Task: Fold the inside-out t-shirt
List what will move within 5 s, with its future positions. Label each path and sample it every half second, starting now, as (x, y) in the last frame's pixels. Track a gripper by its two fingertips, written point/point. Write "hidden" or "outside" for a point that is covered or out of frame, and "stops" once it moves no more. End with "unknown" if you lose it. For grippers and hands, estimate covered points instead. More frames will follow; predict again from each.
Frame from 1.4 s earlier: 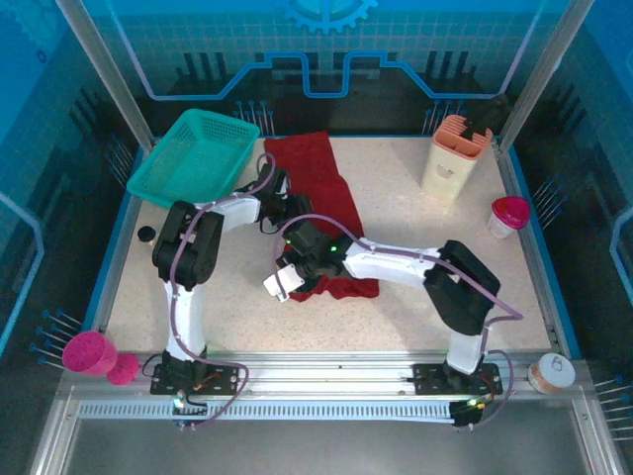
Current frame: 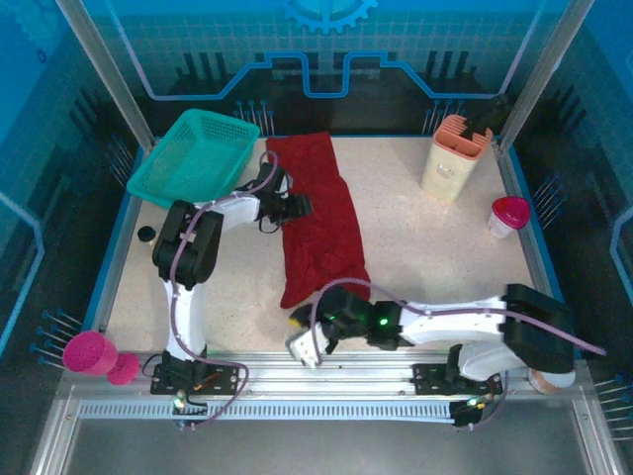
dark red t-shirt: (318, 221) (317, 221) (317, 222) (315, 224) (313, 228) (313, 229) (313, 230) (313, 231) (314, 233) stops
robot's left gripper: (293, 216)/(307, 211) (283, 265)/(302, 263) (282, 311)/(303, 310) (296, 296)/(296, 296) (282, 309)/(296, 305) (279, 317)/(283, 316) (274, 294)/(274, 294) (264, 321)/(281, 311) (272, 329)/(294, 325) (294, 301)/(295, 301) (272, 330)/(292, 319)
robot's right gripper: (298, 334)/(291, 321) (360, 284)/(380, 281) (362, 306)/(372, 306) (369, 285)/(369, 285) (351, 320)/(365, 316) (355, 312)/(356, 312) (368, 268)/(369, 268) (364, 295)/(380, 291) (353, 301)/(367, 300) (363, 292)/(363, 292) (369, 286)/(386, 291)

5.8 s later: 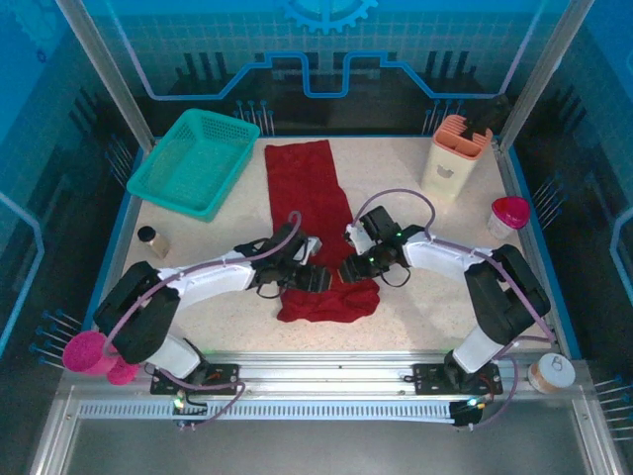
robot's left gripper: (309, 281)/(326, 283) (323, 257)/(324, 257) (311, 254)/(324, 255) (330, 249)/(330, 249) (325, 216)/(325, 216) (316, 277)/(332, 279) (294, 321)/(310, 324) (293, 320)/(293, 320) (295, 337)/(296, 337) (290, 330)/(290, 330) (290, 344)/(305, 343)
robot's right gripper: (343, 277)/(351, 275) (345, 275)/(355, 273) (337, 281)/(340, 280) (333, 262)/(333, 262) (354, 252)/(355, 252) (348, 259)/(362, 255) (331, 250)/(342, 248) (335, 236)/(345, 237) (335, 258)/(337, 258) (332, 226)/(333, 226) (348, 253)/(360, 252)

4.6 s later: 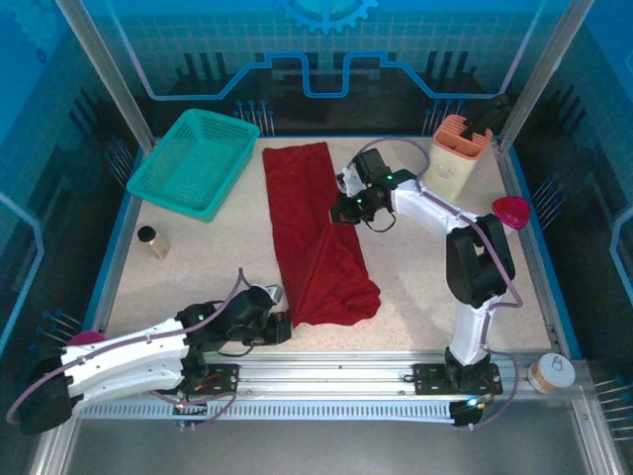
robot's left gripper: (291, 332)/(291, 332) (289, 344)/(305, 343) (291, 339)/(294, 339) (281, 334)/(281, 334) (277, 337)/(293, 334) (280, 326)/(295, 326) (291, 323)/(291, 323) (294, 331)/(301, 323) (277, 282)/(290, 272) (288, 256)/(299, 252) (293, 238)/(301, 235)
robot's right gripper: (332, 221)/(333, 221) (352, 259)/(365, 258) (338, 267)/(352, 262) (337, 248)/(338, 248) (347, 247)/(357, 246) (336, 277)/(349, 270) (346, 290)/(347, 289) (351, 269)/(356, 268) (328, 322)/(332, 307) (316, 361)/(310, 343) (304, 333)/(304, 333)

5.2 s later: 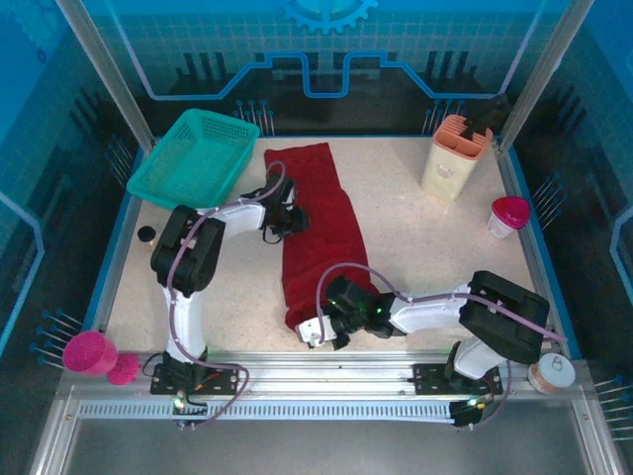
dark red t-shirt: (320, 242) (323, 237) (322, 237) (324, 248) (325, 259) (326, 269) (318, 243) (310, 227) (311, 231) (317, 252) (322, 266)
robot's left gripper: (298, 228)/(305, 226) (302, 219)/(313, 217) (293, 228)/(310, 232) (285, 313)/(305, 309) (304, 314)/(304, 314) (303, 345)/(304, 345) (278, 265)/(279, 265) (271, 178)/(286, 170) (281, 204)/(299, 198) (296, 256)/(313, 253) (284, 296)/(302, 296)
robot's right gripper: (308, 337)/(308, 337) (307, 340)/(303, 325) (355, 250)/(377, 242) (364, 296)/(384, 303) (364, 300)/(365, 300) (394, 317)/(395, 317) (370, 246)/(371, 246) (323, 166)/(333, 176) (349, 187)/(363, 193) (339, 246)/(348, 245) (358, 284)/(377, 280)

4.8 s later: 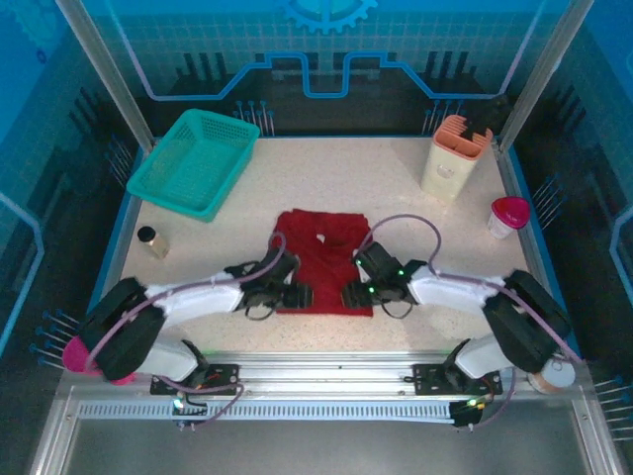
robot's left gripper: (292, 298)/(308, 298) (267, 240)/(288, 235) (272, 245)/(293, 240) (290, 250)/(296, 249) (298, 230)/(303, 230) (277, 246)/(296, 242) (288, 243)/(297, 240) (310, 232)/(311, 232) (283, 232)/(301, 229) (302, 235)/(303, 235) (324, 218)/(324, 218)
robot's right gripper: (348, 298)/(363, 295) (361, 246)/(377, 236) (365, 246)/(368, 226) (363, 249)/(363, 247) (369, 240)/(369, 237) (369, 223)/(378, 212) (402, 218)/(421, 225) (365, 225)/(384, 229) (355, 238)/(366, 239) (364, 225)/(365, 225) (367, 213)/(367, 214)

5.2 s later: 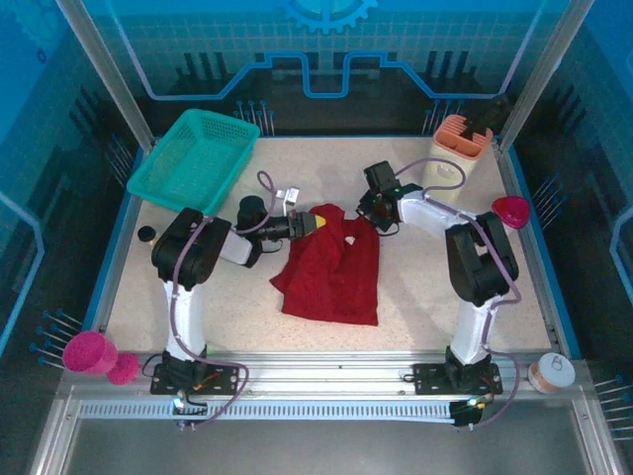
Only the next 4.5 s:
robot's left gripper: (324, 222)/(325, 221) (294, 223)/(297, 219) (304, 245)/(316, 241) (307, 240)/(315, 238) (302, 234)/(302, 234) (287, 242)/(302, 240) (288, 214)/(303, 211) (284, 234)/(301, 229) (310, 212)/(310, 212) (298, 213)/(309, 214)
robot's right gripper: (364, 214)/(368, 217) (369, 212)/(391, 222) (371, 229)/(392, 232) (355, 218)/(370, 218) (365, 209)/(366, 209) (361, 210)/(380, 218) (364, 229)/(384, 230) (367, 247)/(388, 246) (366, 256)/(383, 256) (373, 242)/(394, 243)

